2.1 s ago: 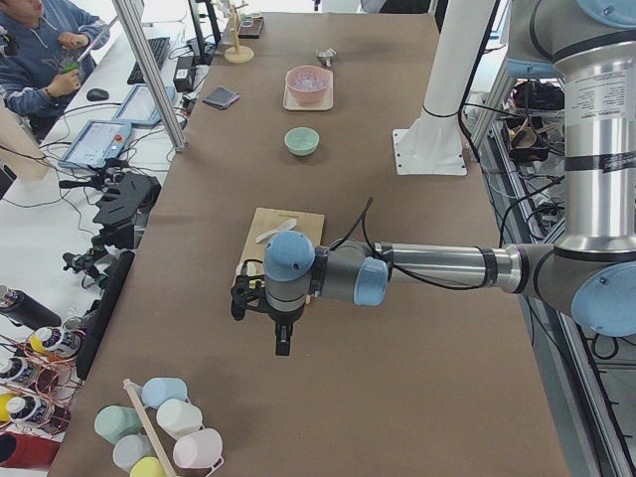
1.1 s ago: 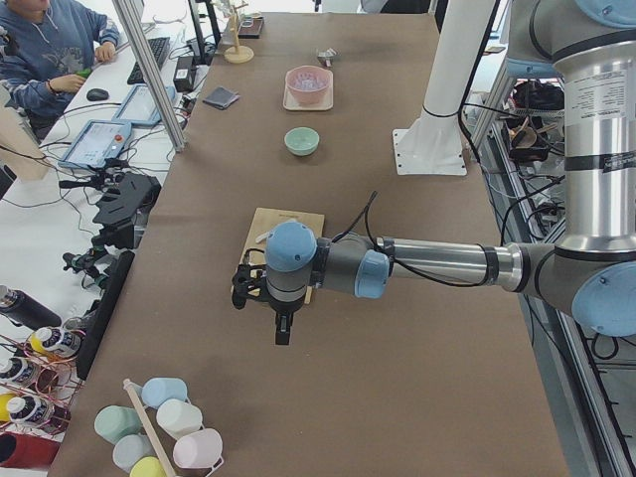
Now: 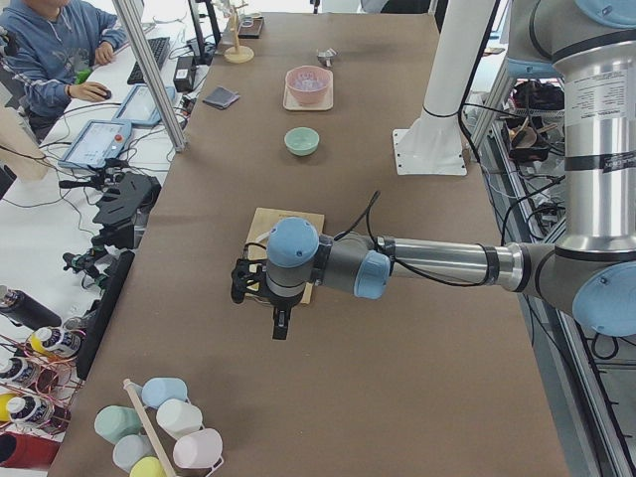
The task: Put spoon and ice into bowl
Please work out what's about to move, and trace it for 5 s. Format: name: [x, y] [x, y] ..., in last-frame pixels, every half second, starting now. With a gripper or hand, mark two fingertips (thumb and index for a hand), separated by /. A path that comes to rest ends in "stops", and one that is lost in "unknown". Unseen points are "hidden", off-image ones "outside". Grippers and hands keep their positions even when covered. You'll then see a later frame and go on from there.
clear ice cube: [312, 83] [312, 83] [312, 83] [312, 83] [312, 83] [312, 83] [312, 83] [309, 79] [307, 85] [308, 107] [306, 126]
hand on the right: [96, 59]/[101, 65] [95, 51]/[103, 56] [126, 34]/[132, 37] [142, 40]/[151, 42] [153, 44]/[163, 46] [153, 44]/[163, 47] [153, 43]/[163, 45] [150, 42]/[159, 44] [132, 32]/[136, 34] [96, 13]/[93, 11] [78, 3]/[72, 0]
robot's left gripper: [279, 332]/[284, 296] [273, 327]/[278, 292] [268, 326]/[276, 290] [268, 325]/[276, 290] [270, 326]/[278, 291] [269, 324]/[276, 289] [268, 323]/[275, 288] [267, 323]/[275, 288] [260, 318]/[267, 284] [247, 280]/[252, 252] [255, 255]/[257, 231]
robot's right gripper: [315, 12]/[312, 3] [312, 12]/[307, 4] [308, 13]/[303, 7] [308, 31]/[302, 24] [309, 58]/[304, 50] [313, 80]/[307, 71] [312, 84]/[309, 80] [309, 83]/[307, 80] [305, 71]/[303, 69] [309, 102]/[308, 99] [308, 127]/[307, 124]

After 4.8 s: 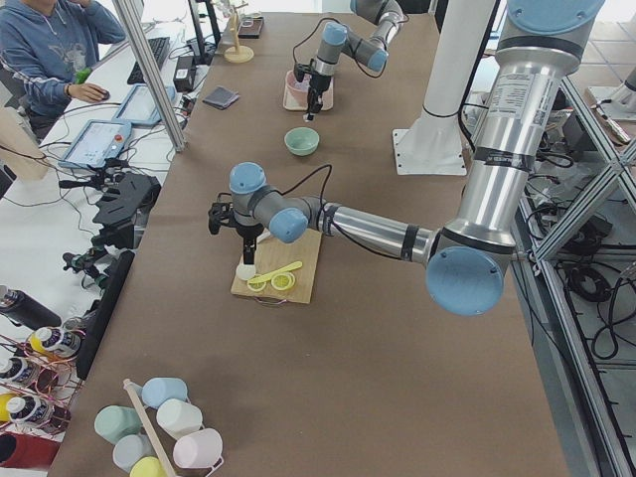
white spoon: [277, 230] [277, 230] [277, 229] [276, 216] [275, 202] [281, 184] [288, 164] [296, 145] stops
clear ice cube: [308, 118] [305, 135] [302, 146] [302, 146] [302, 146] hidden hidden hidden hidden hidden hidden
hand on the right: [78, 3]/[72, 0] [78, 3]/[72, 0] [78, 3]/[72, 0] [83, 3]/[78, 0] [88, 3]/[84, 0] [89, 3]/[86, 0] [89, 3]/[86, 0] [89, 3]/[87, 0] [91, 25]/[94, 25] [93, 47]/[101, 50] [95, 57]/[102, 63]
robot's left gripper: [250, 263]/[253, 238] [258, 251]/[259, 229] [265, 246]/[265, 225] [271, 235]/[269, 226] [270, 215]/[270, 214] [275, 153]/[275, 152] [291, 132]/[291, 127] [269, 160]/[268, 141] [246, 224]/[254, 201] [250, 268]/[262, 239] [257, 280]/[268, 250]
robot's right gripper: [309, 118]/[308, 115] [307, 130]/[306, 127] [305, 119]/[302, 109] [299, 95]/[298, 86] [290, 65]/[290, 59] [291, 34]/[289, 28] [292, 22]/[290, 15] [291, 16]/[289, 9] [287, 12]/[285, 3] [296, 12]/[294, 3] [303, 13]/[300, 4]

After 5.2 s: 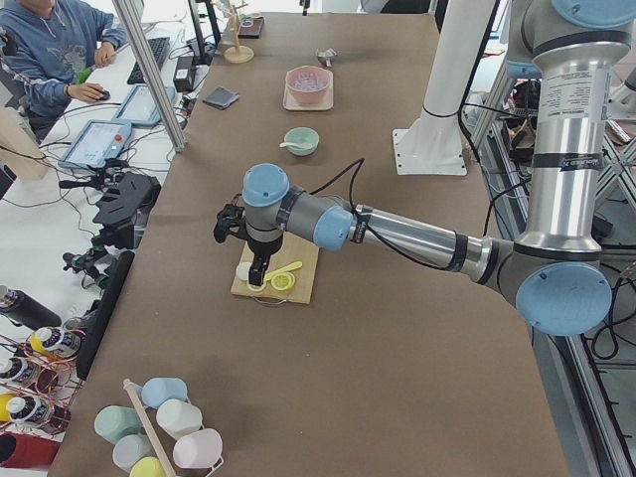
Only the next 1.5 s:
robot's left gripper: [260, 282]/[271, 252] [268, 292]/[278, 261] stops

